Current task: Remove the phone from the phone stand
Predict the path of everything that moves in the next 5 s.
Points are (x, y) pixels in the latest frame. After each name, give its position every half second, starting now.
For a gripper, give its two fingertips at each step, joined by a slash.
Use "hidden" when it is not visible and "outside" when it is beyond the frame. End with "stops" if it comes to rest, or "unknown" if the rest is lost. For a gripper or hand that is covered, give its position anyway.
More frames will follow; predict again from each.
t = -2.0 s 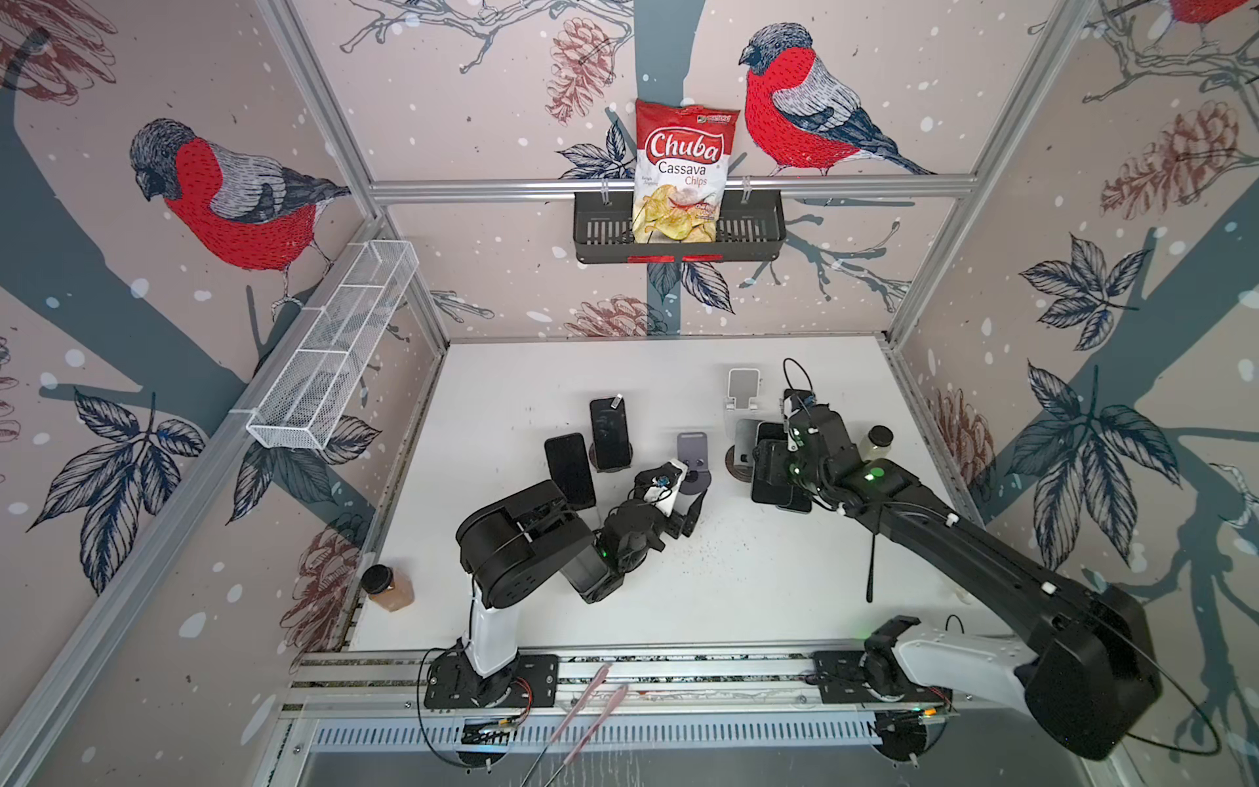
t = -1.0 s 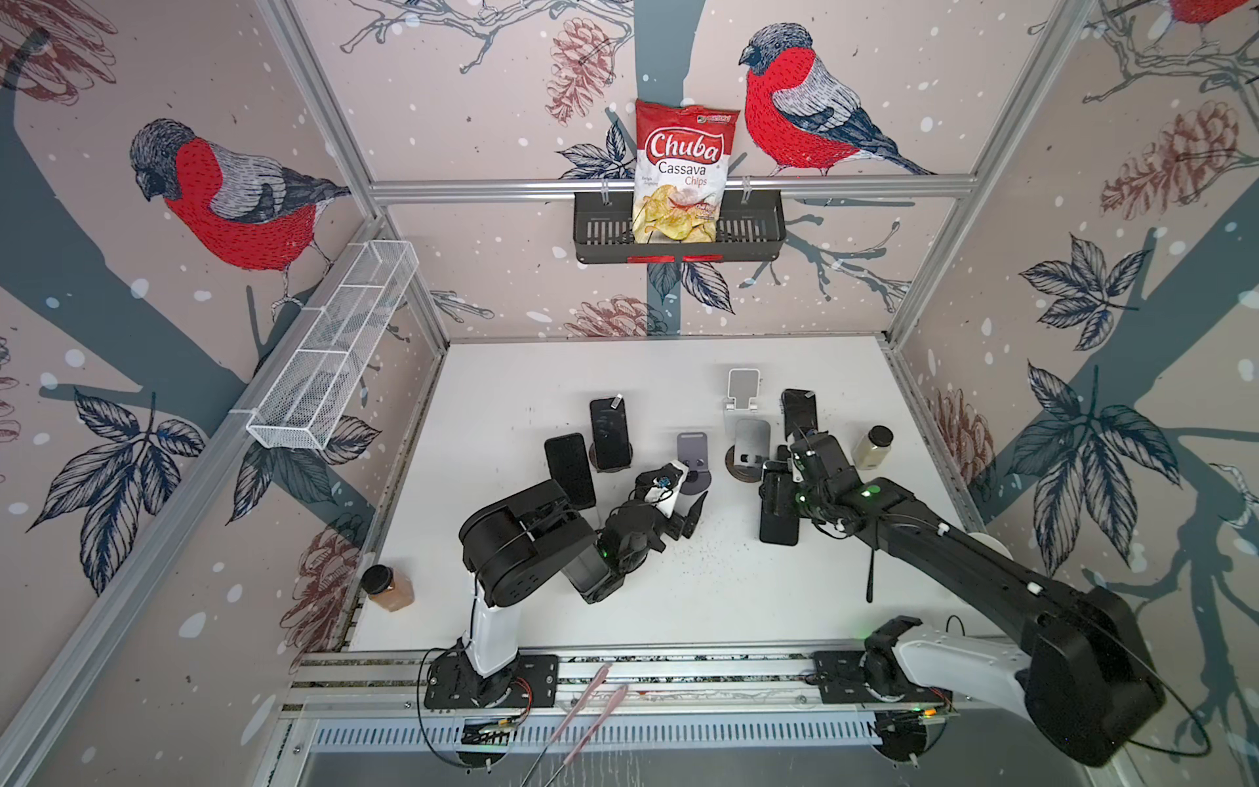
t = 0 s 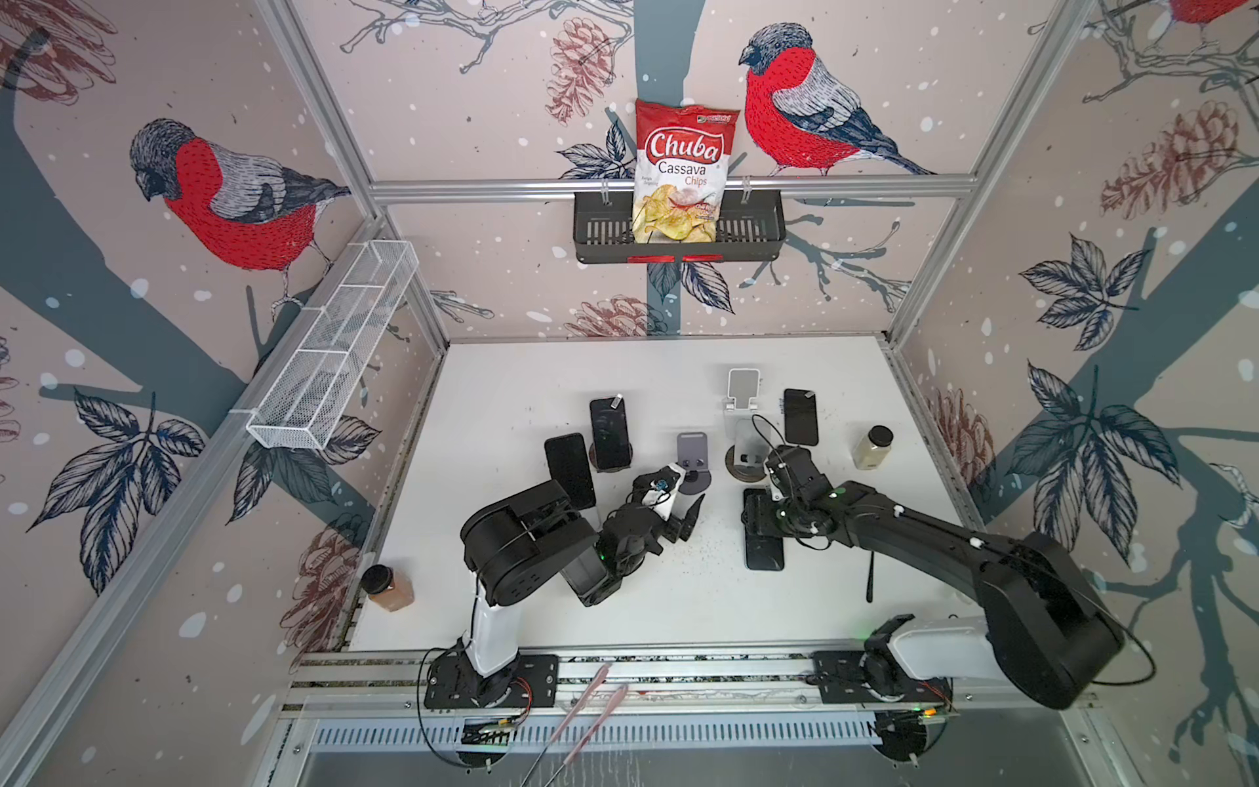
robot's right gripper: (744, 517)/(775, 517) (738, 516)/(768, 517) (733, 513)/(763, 513) (734, 517)/(764, 518) (732, 518)/(765, 519) (731, 518)/(766, 519) (730, 531)/(764, 532) (728, 531)/(763, 532) (742, 506)/(779, 508) (732, 461)/(767, 461) (701, 439)/(733, 433)

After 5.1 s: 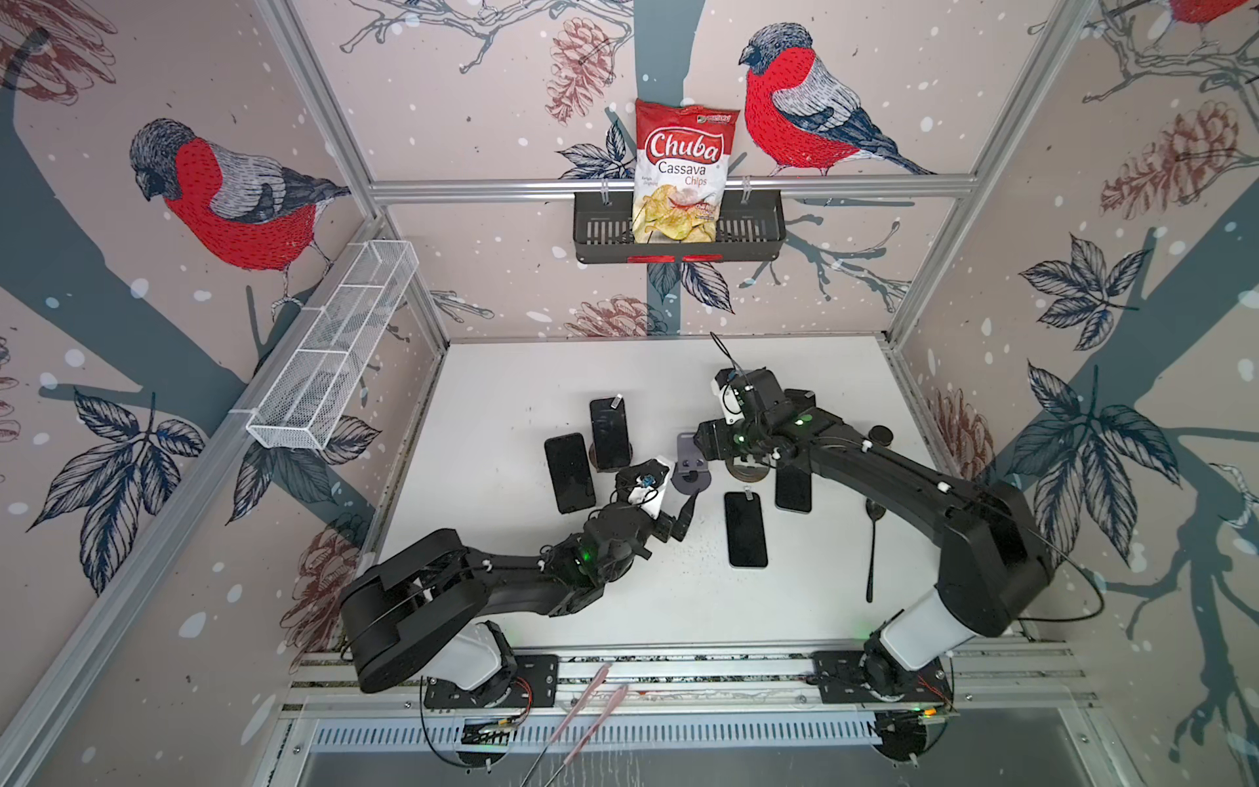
purple phone stand: (692, 462) (692, 462) (692, 462) (690, 458) (694, 439) (702, 410) stops
robot's left gripper: (653, 463)/(698, 490) (629, 453)/(676, 474) (617, 454)/(666, 472) (620, 458)/(667, 476) (620, 458)/(667, 477) (626, 459)/(672, 480) (625, 459)/(671, 479) (624, 456)/(671, 474) (604, 450)/(654, 455) (572, 455)/(623, 444) (535, 491)/(585, 469)
robot's right gripper: (695, 438)/(726, 430) (674, 443)/(714, 427) (668, 452)/(711, 444) (674, 444)/(699, 441) (681, 427)/(706, 425) (688, 391)/(712, 388) (690, 394)/(714, 391) (687, 396)/(719, 391) (689, 378)/(725, 373) (680, 373)/(724, 365) (672, 387)/(715, 378)

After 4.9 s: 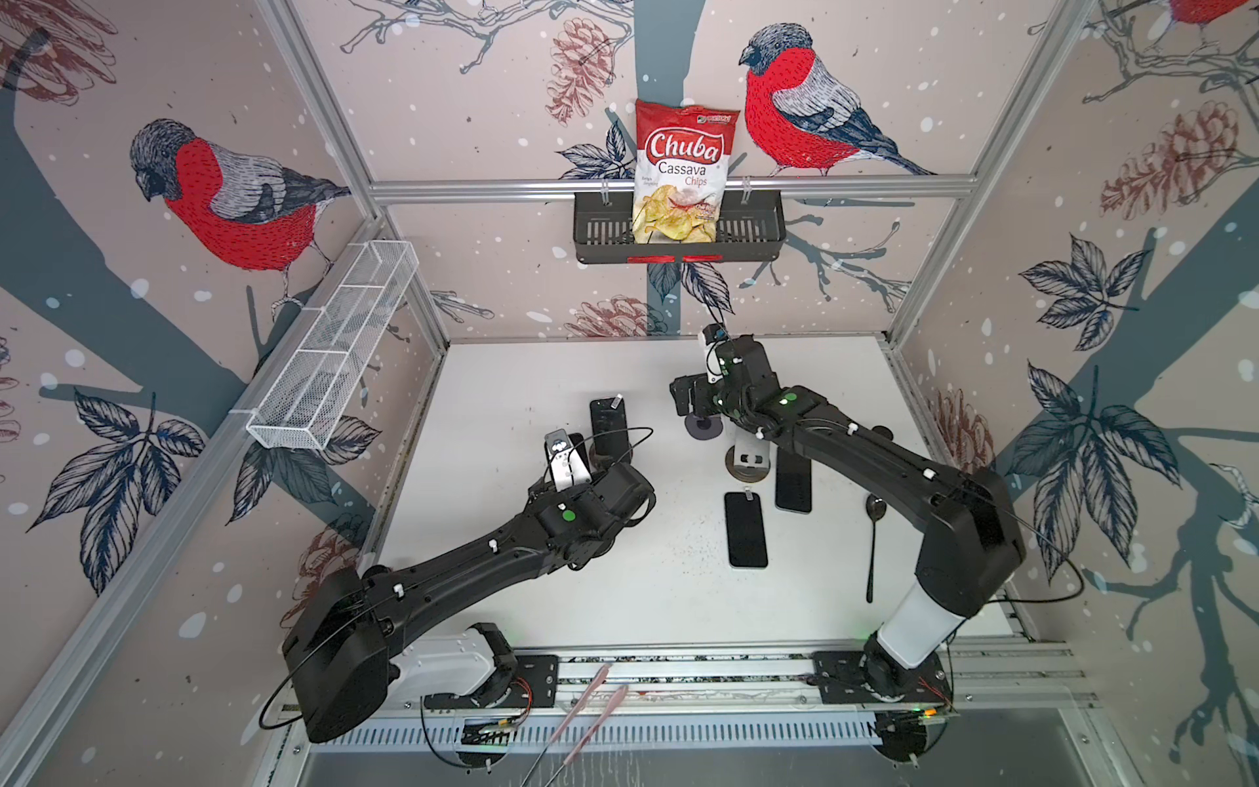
black phone: (570, 472) (570, 472) (570, 472) (570, 472) (570, 472) (570, 472) (570, 472) (570, 477) (572, 484) (576, 487) (594, 488)
robot's left gripper: (544, 479)/(594, 459) (535, 504)/(585, 482) (544, 503)/(593, 488) (550, 502)/(598, 491) (552, 501)/(599, 489) (558, 503)/(595, 492) (559, 503)/(595, 492) (560, 508)/(596, 498) (563, 515)/(599, 505) (567, 517)/(602, 508) (581, 514)/(617, 509)

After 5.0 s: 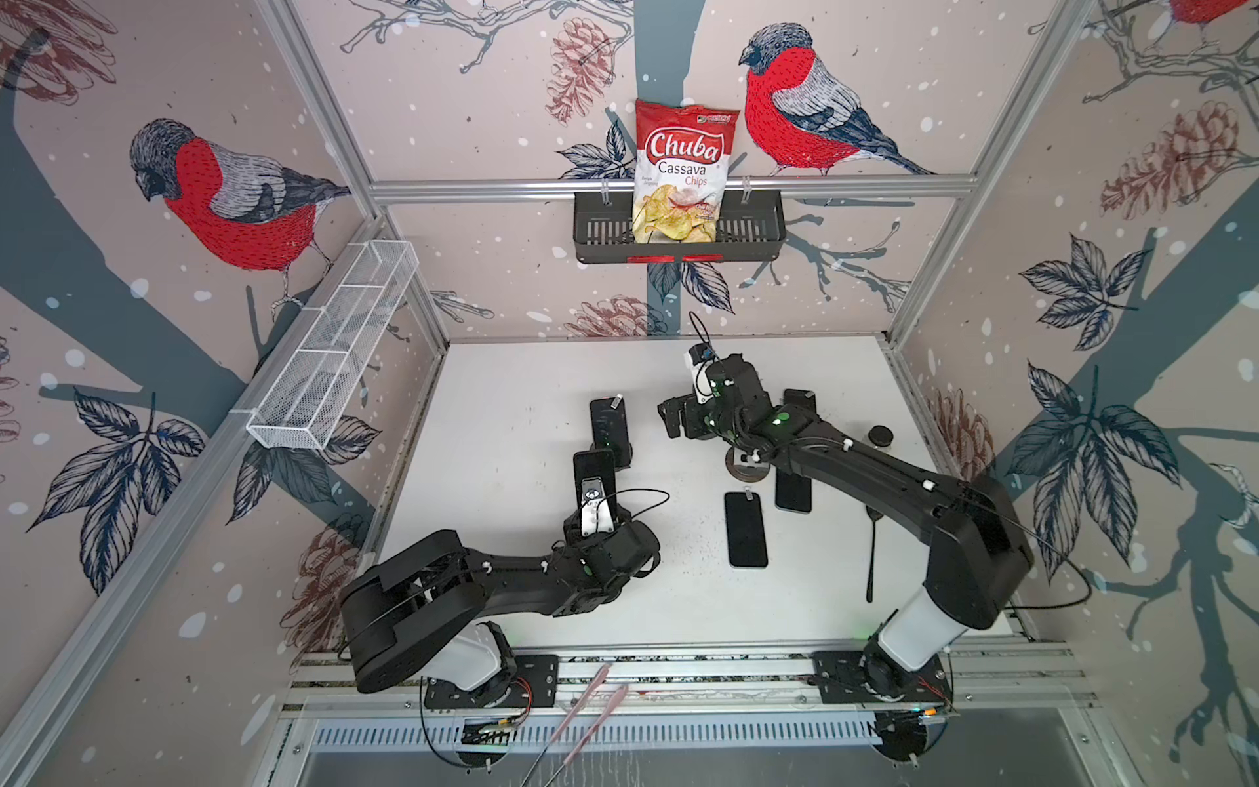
black phone: (596, 488) (610, 486) (621, 483) (636, 479) (647, 476) stops
robot's left gripper: (581, 514)/(618, 509) (592, 512)/(628, 509) (607, 505)/(643, 505) (626, 497)/(662, 499) (631, 497)/(667, 499) (631, 497)/(667, 500) (628, 498)/(672, 503) (626, 496)/(673, 503) (624, 497)/(672, 509) (613, 505)/(660, 522) (593, 497)/(632, 507)

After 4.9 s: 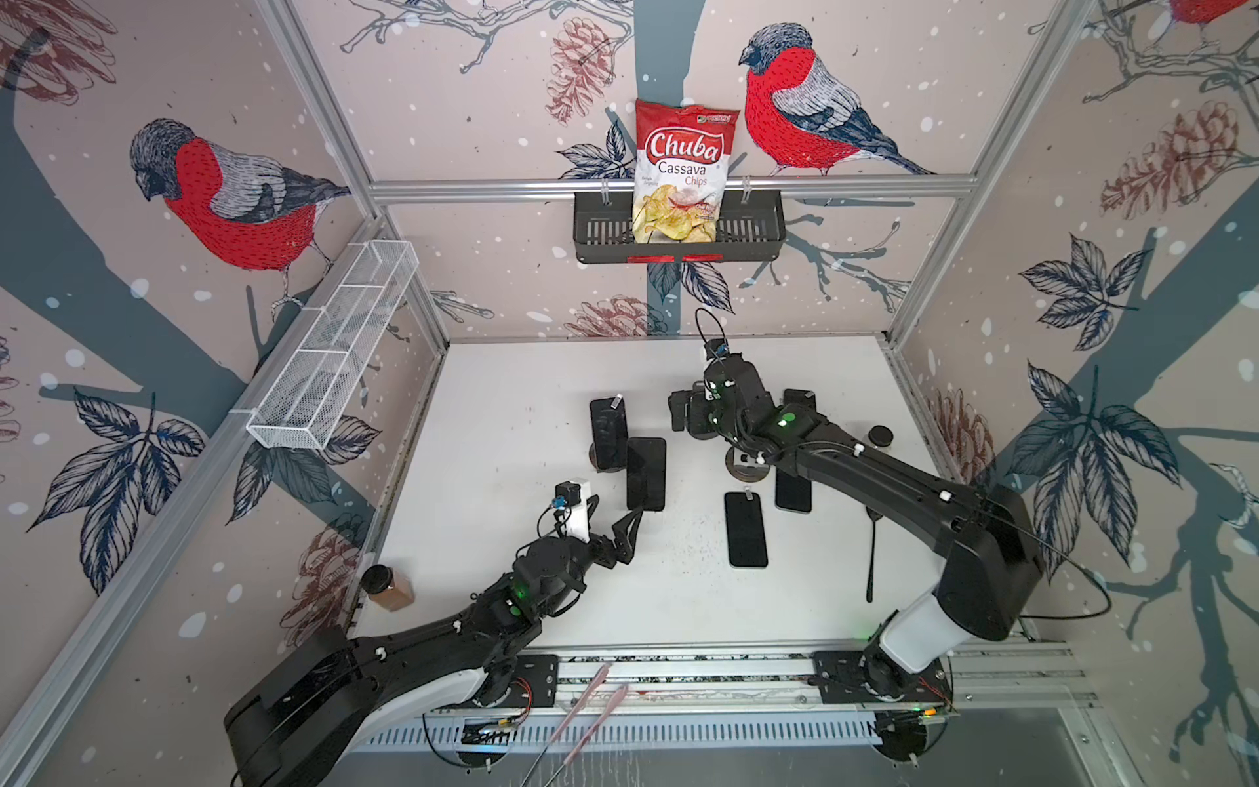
black phone: (645, 474) (645, 474) (645, 474) (645, 474) (645, 474) (645, 474) (645, 474) (645, 474) (645, 471) (649, 462) (675, 480)
robot's left gripper: (599, 498)/(640, 509) (592, 484)/(621, 490) (583, 477)/(604, 474) (587, 479)/(605, 472) (596, 490)/(611, 482) stops
robot's right gripper: (670, 399)/(716, 392) (657, 421)/(705, 414) (639, 446)/(688, 437) (630, 463)/(679, 452) (624, 474)/(673, 463) (621, 476)/(668, 466) (625, 472)/(662, 465) (625, 470)/(658, 465) (625, 471)/(659, 464) (630, 458)/(665, 452) (660, 462)/(696, 456)

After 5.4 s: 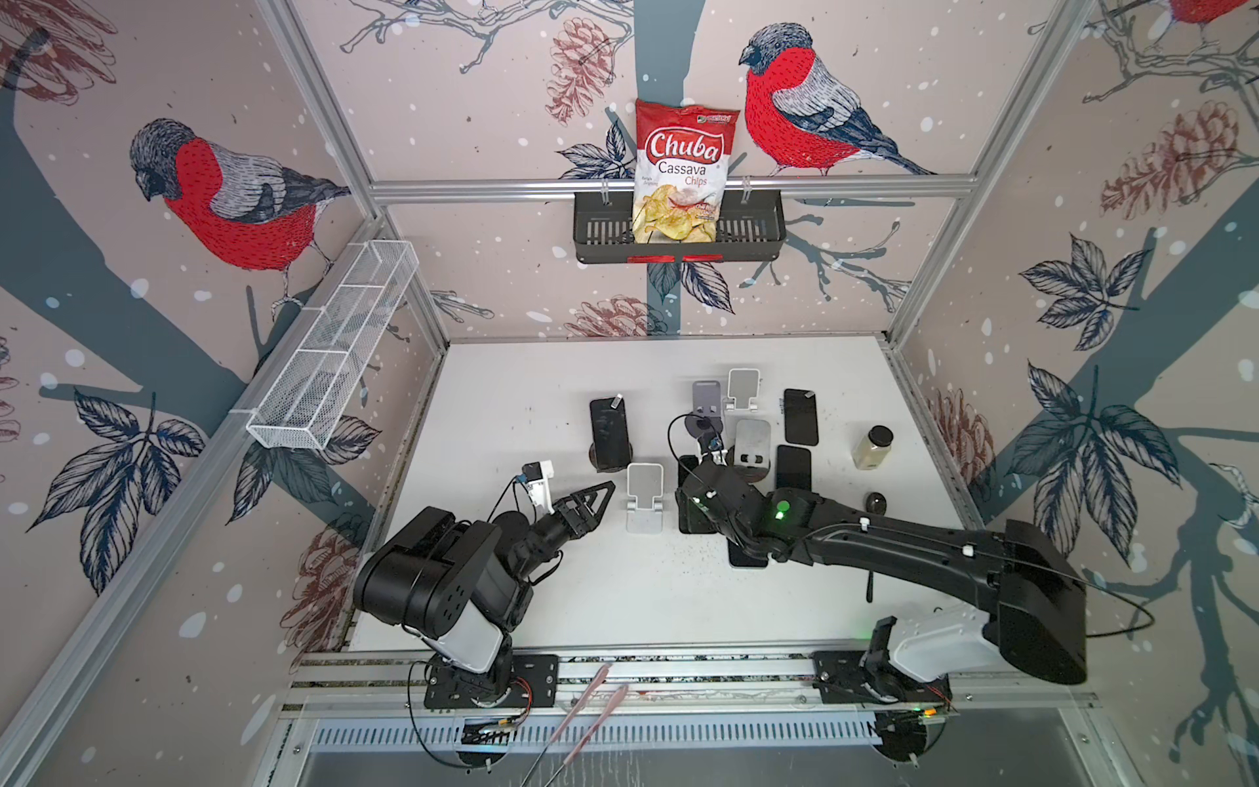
black phone: (696, 494) (696, 523) (700, 533) (699, 535) (697, 537) (698, 538) (701, 539) stops
robot's left gripper: (596, 492)/(613, 486) (596, 487)/(612, 482) (589, 472)/(607, 476) (564, 481)/(592, 481) (572, 496)/(601, 491) (572, 496)/(601, 491) (572, 495)/(602, 491) (583, 493)/(612, 488) (582, 497)/(610, 491) stops
robot's right gripper: (677, 493)/(711, 486) (675, 521)/(708, 513) (680, 529)/(711, 522) (685, 525)/(712, 522) (683, 519)/(710, 516) (671, 523)/(708, 512) (676, 520)/(713, 509) (685, 517)/(724, 507) (677, 494)/(717, 485) (637, 475)/(683, 464) (624, 474)/(671, 465)

